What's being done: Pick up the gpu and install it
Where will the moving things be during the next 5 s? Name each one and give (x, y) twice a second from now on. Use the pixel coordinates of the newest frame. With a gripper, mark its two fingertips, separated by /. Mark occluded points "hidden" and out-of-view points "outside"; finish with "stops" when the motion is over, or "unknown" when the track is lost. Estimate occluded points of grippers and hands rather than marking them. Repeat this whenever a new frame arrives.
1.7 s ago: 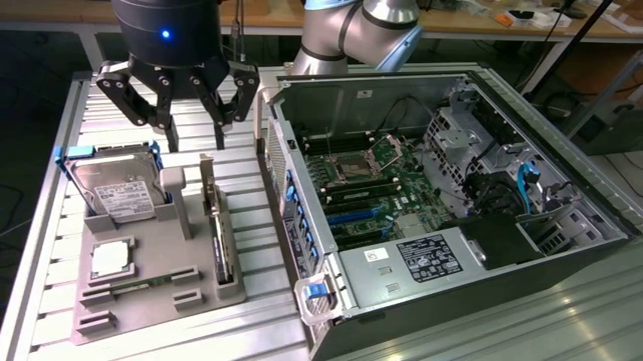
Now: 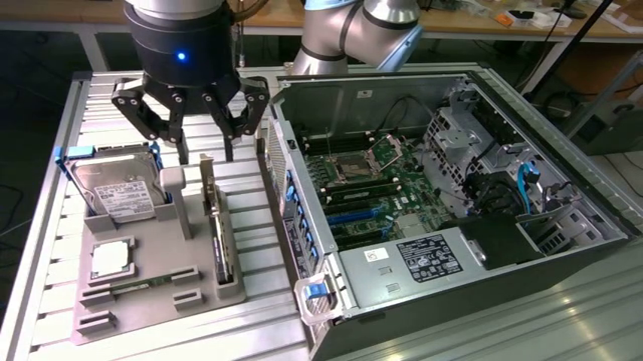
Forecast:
black two-finger gripper: (185, 163)/(229, 160) (187, 167)/(231, 164) (189, 171)/(234, 168) (192, 176)/(236, 173) (193, 180)/(237, 177) (194, 183)/(238, 180) (196, 188)/(240, 184) (197, 191)/(240, 187) (198, 194)/(241, 190) (199, 196)/(242, 192) (199, 200)/(242, 196)

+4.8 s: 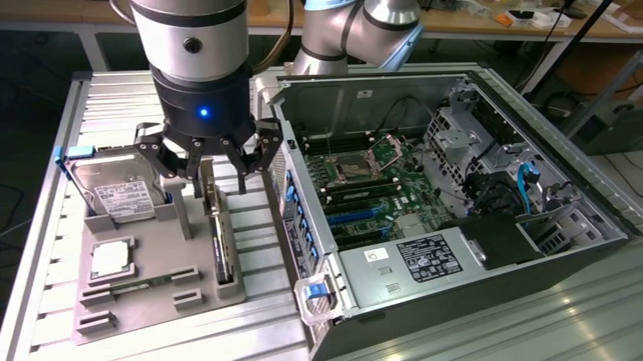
black two-finger gripper: (199, 198)/(242, 194) (200, 203)/(243, 199) (201, 209)/(243, 205) (201, 214)/(244, 210) (202, 219)/(244, 215) (203, 223)/(245, 219) (203, 227)/(245, 223) (203, 230)/(245, 226) (203, 234)/(245, 229) (204, 237)/(244, 232) (204, 241)/(244, 236)

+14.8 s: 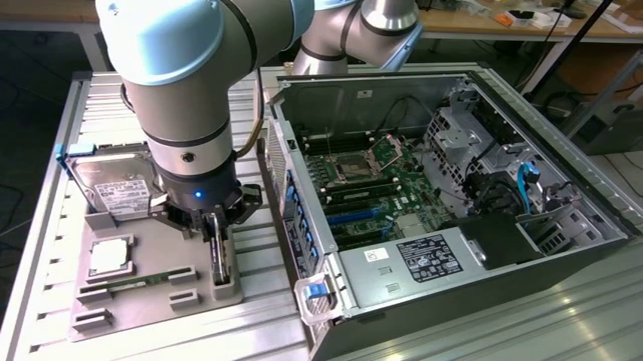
graphics card with metal bracket: (216, 229) (215, 228) (214, 224) (213, 220) (212, 216) (210, 211) (209, 206) (208, 202) (207, 198) (206, 195) (205, 192)
black two-finger gripper: (207, 242)/(225, 239) (206, 241)/(224, 238) (205, 238)/(223, 235) (203, 234)/(222, 231) (202, 230)/(221, 227) (200, 224)/(220, 221) (199, 218)/(219, 216) (198, 213)/(218, 211) (197, 208)/(217, 206) (196, 204)/(217, 202) (195, 200)/(216, 198)

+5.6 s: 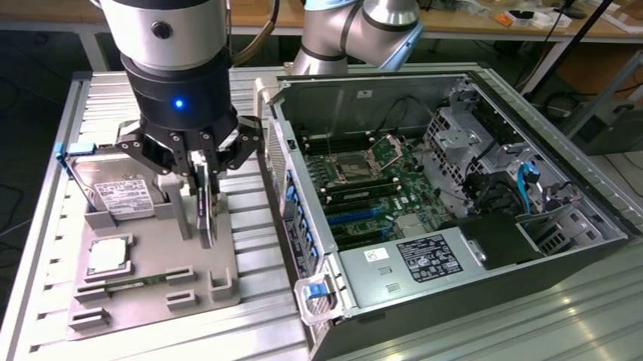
graphics card with metal bracket: (204, 189) (203, 184) (202, 180) (201, 176) (201, 175) (201, 173) (200, 171) (200, 170) (200, 169) stops
black two-finger gripper: (194, 195)/(215, 193) (193, 189)/(215, 187) (191, 184)/(214, 182) (190, 178)/(213, 176) (189, 177)/(213, 175) (189, 175)/(213, 173) (188, 171)/(212, 169) (187, 170)/(212, 168) (187, 168)/(212, 167) (186, 165)/(211, 164) (186, 163)/(211, 161)

